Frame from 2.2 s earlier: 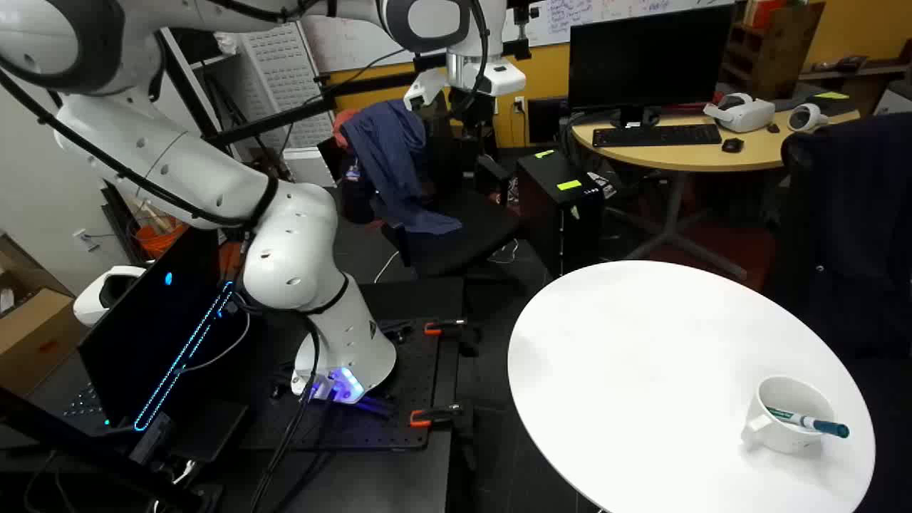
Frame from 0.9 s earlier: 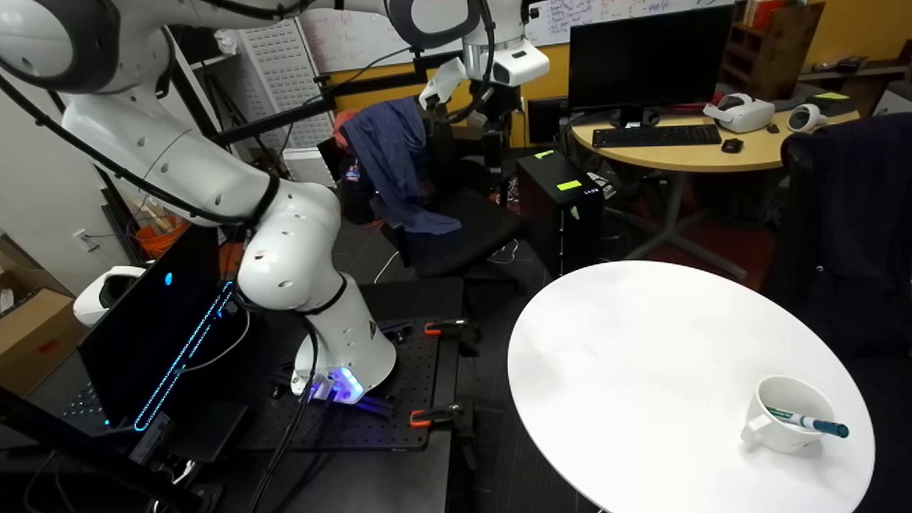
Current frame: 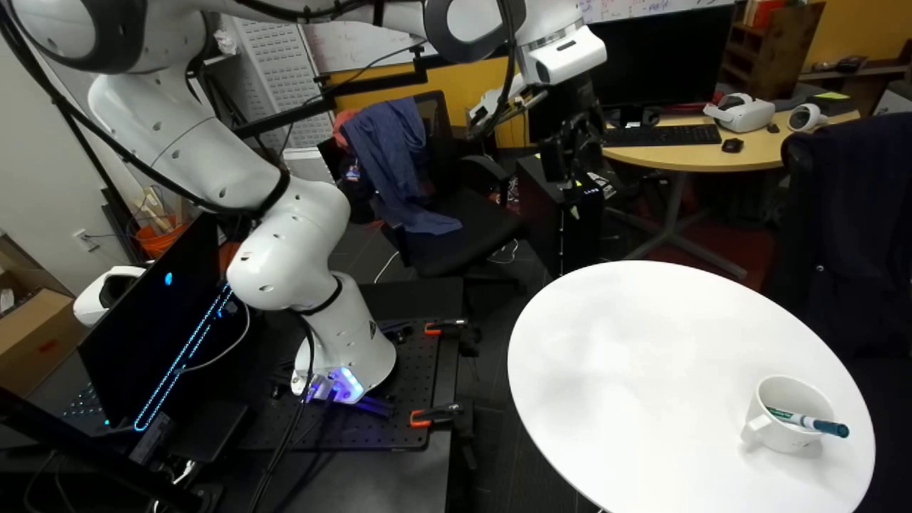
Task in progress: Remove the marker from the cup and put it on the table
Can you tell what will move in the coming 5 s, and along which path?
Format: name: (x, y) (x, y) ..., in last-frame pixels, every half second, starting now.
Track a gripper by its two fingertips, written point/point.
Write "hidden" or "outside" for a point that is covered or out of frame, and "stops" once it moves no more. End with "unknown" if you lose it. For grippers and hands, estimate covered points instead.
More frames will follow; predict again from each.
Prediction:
gripper: (576, 198)/(598, 168) (617, 232)/(652, 203) (655, 274)/(699, 247) (692, 316)/(740, 291) (703, 341)/(748, 316) (701, 348)/(744, 323) (716, 354)/(760, 329) (753, 372)/(795, 346) (779, 394)/(814, 372) (798, 408)/(830, 391) (809, 423)/(840, 409)

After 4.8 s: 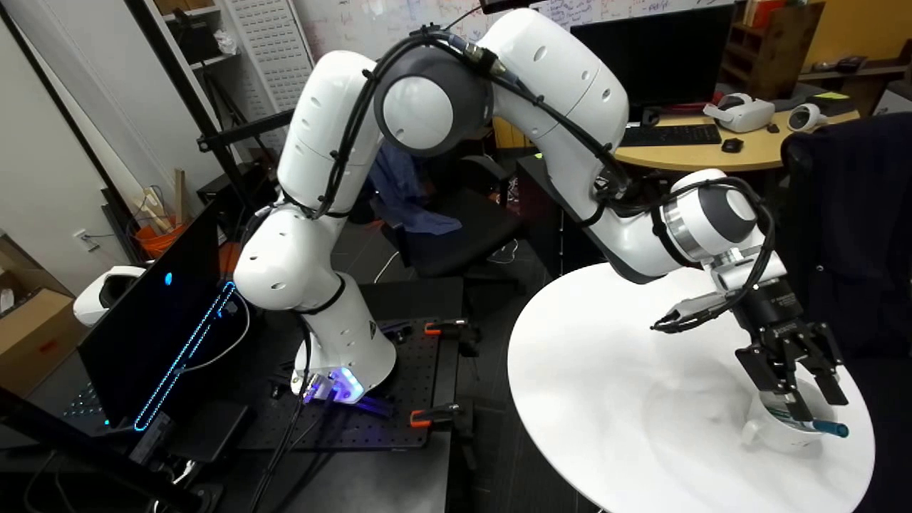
green and white marker: (807, 422) (807, 422) (809, 422) (809, 422) (809, 422) (810, 422) (810, 423) (811, 423) (811, 410) (809, 386) (797, 358)
gripper: (805, 417)/(836, 402) (814, 430)/(844, 418) (823, 433)/(850, 422) (825, 433)/(852, 422) (824, 431)/(851, 420) (823, 432)/(850, 421) (826, 434)/(844, 427) (832, 432)/(842, 427) (834, 411)/(843, 407) (836, 378)/(845, 373) (818, 345)/(828, 340)

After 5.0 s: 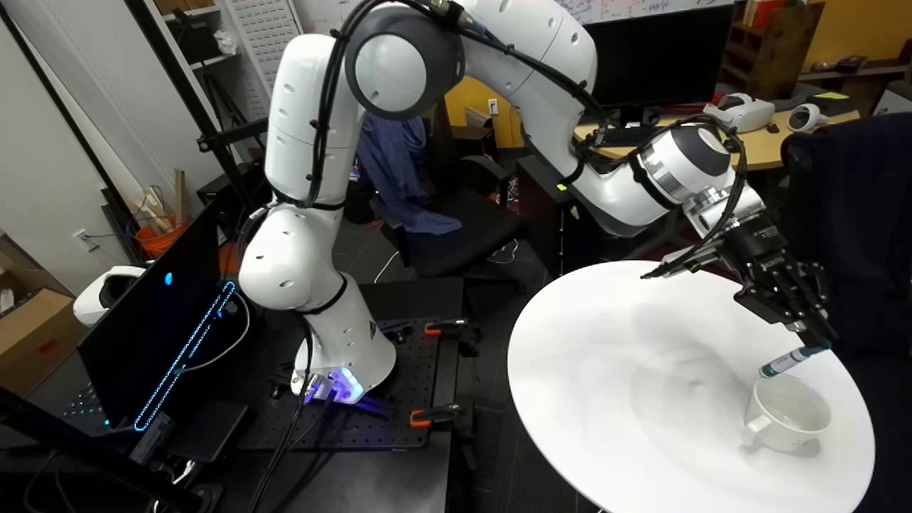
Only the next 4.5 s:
green and white marker: (797, 358) (766, 328) (731, 301) (677, 311) (643, 321) (646, 333) (650, 345) (653, 353) stops
gripper: (818, 345)/(828, 340) (799, 302)/(807, 295) (759, 289)/(763, 282) (707, 305)/(708, 299) (678, 319)/(678, 314) (676, 324)/(675, 313) (691, 323)/(689, 304) (728, 307)/(735, 290) (747, 294)/(761, 274) (746, 291)/(762, 270)

